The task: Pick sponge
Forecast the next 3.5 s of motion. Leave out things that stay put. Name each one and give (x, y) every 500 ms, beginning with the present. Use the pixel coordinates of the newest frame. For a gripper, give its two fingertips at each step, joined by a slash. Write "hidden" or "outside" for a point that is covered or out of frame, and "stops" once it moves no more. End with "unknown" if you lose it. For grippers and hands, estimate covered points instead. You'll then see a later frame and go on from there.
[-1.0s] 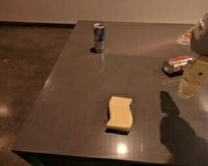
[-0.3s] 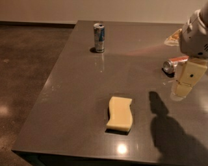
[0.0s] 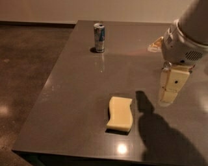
yellow sponge: (120, 114) (120, 114) (120, 114) (120, 113) (119, 113) (119, 109) (121, 102) (122, 96)
robot gripper: (164, 104)/(149, 50) (151, 117)/(131, 65) (143, 122)/(122, 76) (138, 124)/(119, 84) (133, 126)/(115, 92) (130, 119)/(118, 95) (131, 110)/(121, 90) (131, 103)/(124, 85)

